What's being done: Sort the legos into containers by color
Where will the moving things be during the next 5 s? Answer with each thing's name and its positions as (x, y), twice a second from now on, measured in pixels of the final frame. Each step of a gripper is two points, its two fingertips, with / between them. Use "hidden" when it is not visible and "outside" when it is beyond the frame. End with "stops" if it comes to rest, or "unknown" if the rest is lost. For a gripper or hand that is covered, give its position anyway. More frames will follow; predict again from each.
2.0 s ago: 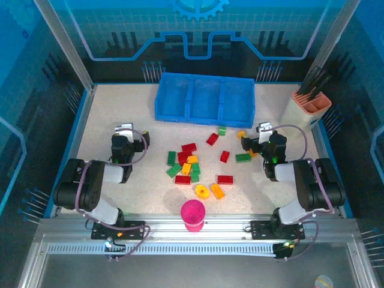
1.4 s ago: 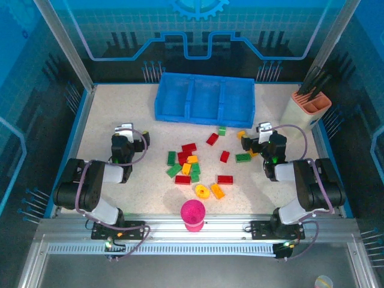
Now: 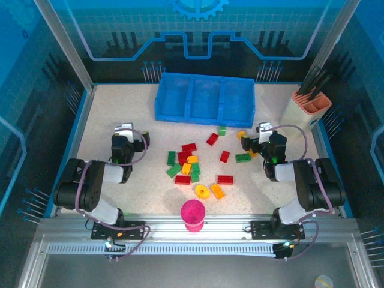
small rounded yellow brick: hidden hidden (247, 142) (247, 142) (247, 142) hidden hidden hidden hidden hidden (233, 104)
robot's left gripper: (124, 133)/(144, 132) (115, 102)/(141, 102) (129, 116)/(152, 121) (132, 118)/(154, 123) (133, 118)/(155, 124) (134, 119)/(156, 125) stops
robot's right gripper: (245, 135)/(265, 131) (245, 135)/(265, 131) (244, 117)/(263, 114) (241, 136)/(258, 134) (241, 140)/(254, 138) (244, 143)/(250, 142) (245, 134)/(250, 133) (238, 111)/(243, 109) (231, 108)/(237, 106) (232, 107)/(241, 104) (235, 130)/(249, 127)

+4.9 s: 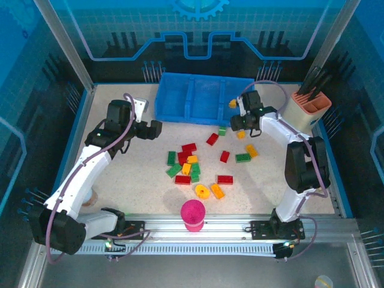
small square yellow brick: (241, 134) (241, 134) (241, 134) hidden hidden hidden hidden (238, 115) stops
robot's right gripper: (235, 125)/(248, 122) (235, 135)/(248, 133) (235, 133)/(245, 131) (238, 136)/(244, 135) (238, 113)/(244, 112) (231, 105)/(237, 104) (230, 108)/(237, 106) (233, 109)/(242, 106) (243, 136)/(256, 134) (243, 146)/(256, 144) (245, 152)/(255, 151)

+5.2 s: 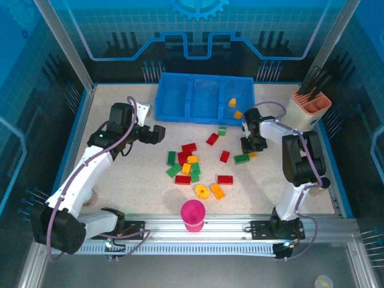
long yellow brick: (251, 151) (253, 133) (245, 119) (237, 106) (233, 105) stops
robot's left gripper: (142, 124)/(162, 130) (142, 123)/(162, 130) (141, 123)/(162, 130) (142, 124)/(162, 131) (142, 125)/(163, 131) (142, 123)/(162, 129) (152, 149)/(169, 153) (158, 158)/(174, 161) (163, 158)/(172, 160) (166, 154)/(170, 155) (164, 109)/(168, 110)
robot's right gripper: (247, 152)/(253, 151) (249, 135)/(255, 134) (240, 111)/(246, 110) (232, 99)/(238, 98) (230, 103)/(240, 101) (233, 104)/(244, 102) (234, 123)/(246, 121) (236, 124)/(248, 122) (236, 125)/(248, 123) (237, 126)/(249, 124) (236, 137)/(247, 137)

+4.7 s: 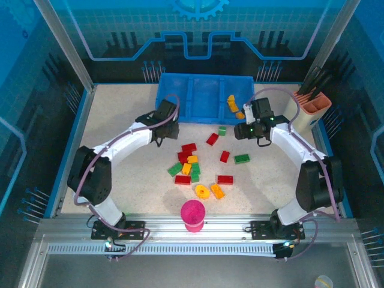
short red brick: (224, 157) (224, 157) (224, 157) (224, 156) hidden hidden (208, 106) hidden hidden hidden (197, 108)
long green brick: (242, 159) (242, 159) (242, 159) (246, 159) (251, 158) stops
robot's left gripper: (168, 129)/(173, 130) (164, 106)/(169, 106) (167, 104)/(173, 105) (167, 100)/(177, 101) (162, 83)/(174, 85) (155, 93)/(167, 96) (142, 114)/(156, 117) (151, 149)/(164, 153) (161, 162)/(174, 166) (169, 164)/(182, 171) (171, 165)/(184, 172)
robot's right gripper: (238, 133)/(249, 131) (230, 142)/(241, 142) (221, 156)/(234, 156) (222, 157)/(234, 158) (220, 157)/(230, 157) (224, 157)/(230, 156) (211, 121)/(216, 118) (197, 107)/(203, 104) (199, 111)/(205, 107) (197, 113)/(206, 108) (199, 102)/(210, 96)

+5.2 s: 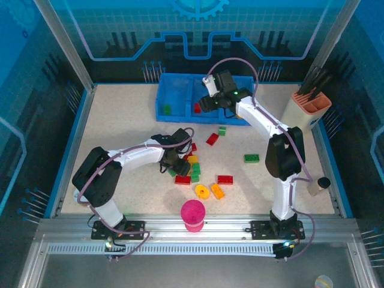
long green brick: (175, 169) (175, 170) (176, 170) (175, 170) (179, 130) (182, 98) hidden (173, 104) (173, 101) stops
long red brick: (182, 180) (181, 183) (179, 187) stops
robot's left gripper: (172, 166)/(183, 172) (165, 174)/(178, 181) (168, 170)/(178, 176) (173, 169)/(178, 172) (170, 125)/(175, 127) (180, 101)/(186, 102) (174, 90)/(180, 91) (167, 90)/(178, 93) (166, 89)/(179, 93) (164, 87)/(178, 91) (155, 82)/(170, 86)
robot's right gripper: (203, 104)/(214, 99) (207, 104)/(218, 99) (210, 110)/(221, 104) (223, 121)/(236, 116) (236, 156)/(249, 154) (246, 169)/(260, 171) (249, 163)/(263, 167) (245, 154)/(261, 160) (243, 154)/(261, 159) (242, 157)/(258, 157) (244, 158)/(256, 157)

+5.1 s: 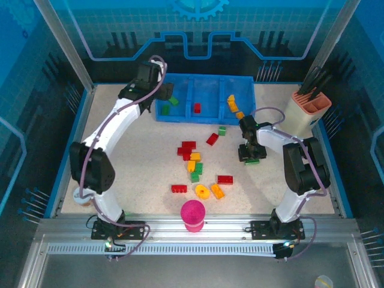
long green brick: (252, 160) hidden hidden hidden hidden hidden (176, 110) (176, 110) (176, 110) hidden hidden
robot's left gripper: (151, 83)/(167, 87) (127, 107)/(147, 111) (115, 123)/(136, 127) (122, 132)/(141, 136) (136, 140)/(155, 145) (162, 162)/(173, 177) (173, 177)/(178, 195) (179, 186)/(181, 194) (179, 187)/(180, 191) (196, 132)/(199, 136) (208, 106)/(211, 109)
robot's right gripper: (245, 159)/(257, 158) (225, 100)/(238, 96) (176, 91)/(186, 83) (165, 102)/(173, 93) (167, 106)/(175, 95) (172, 97)/(183, 83) (190, 90)/(204, 76) (211, 102)/(227, 91) (221, 103)/(238, 93) (234, 131)/(252, 129) (225, 154)/(246, 154)

